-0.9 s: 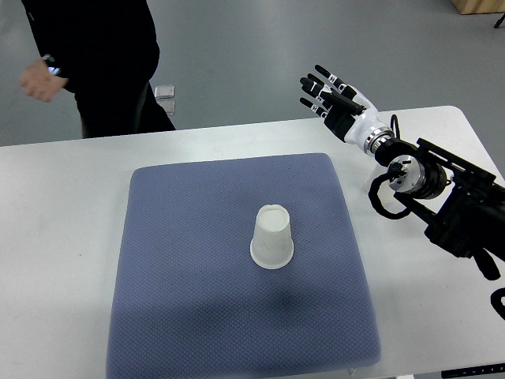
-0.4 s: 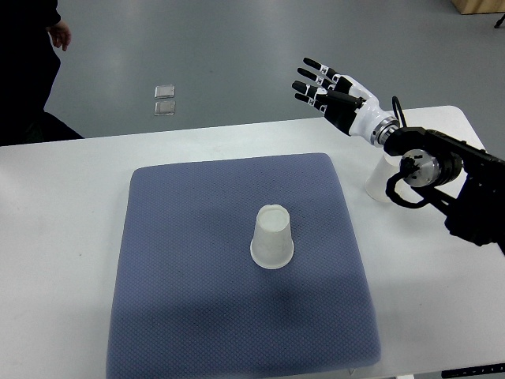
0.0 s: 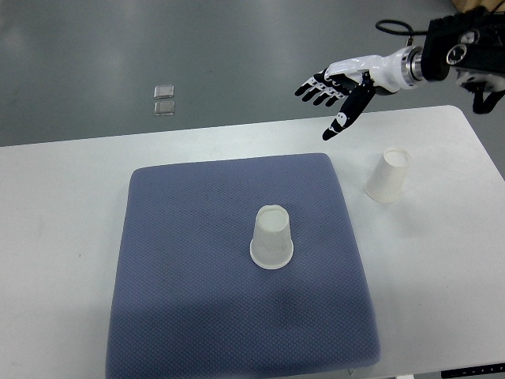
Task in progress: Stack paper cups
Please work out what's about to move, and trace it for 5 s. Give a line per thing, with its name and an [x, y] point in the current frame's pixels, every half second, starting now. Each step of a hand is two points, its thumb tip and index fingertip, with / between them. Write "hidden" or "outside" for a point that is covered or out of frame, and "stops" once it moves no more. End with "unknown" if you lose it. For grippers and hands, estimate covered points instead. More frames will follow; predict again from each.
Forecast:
white paper cup: [387, 176] [387, 176] [387, 176] [387, 176] [387, 176] [387, 176] [386, 176] [386, 175] [374, 108] [340, 67] [305, 117]
black and white robot hand: [324, 138]/[297, 94] [369, 78]/[309, 37] [404, 118]/[357, 80] [403, 151]/[375, 113] [399, 164]/[375, 127] [395, 175]/[374, 139] [393, 176]/[375, 149] [391, 175]/[378, 158] [384, 105]/[365, 88] [358, 62]/[325, 43] [319, 112]/[289, 96]

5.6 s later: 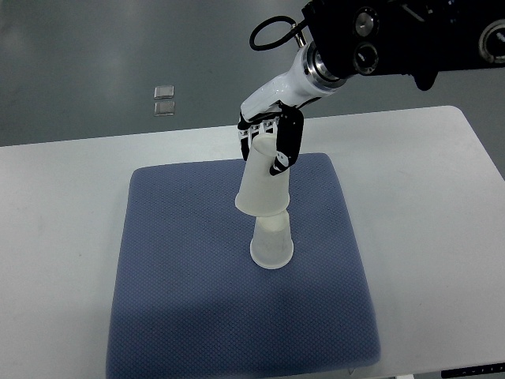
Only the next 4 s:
white paper cup: [264, 176] [281, 185] [279, 190] [278, 196] [271, 202] [272, 224] [272, 233] stops
black and white robot hand: [272, 173]/[245, 159] [290, 182]/[264, 167] [289, 188]/[263, 172] [288, 194]/[262, 177] [280, 198]/[253, 180] [273, 135]/[248, 107] [279, 39]/[278, 4] [320, 35]/[331, 23] [352, 84]/[342, 62]

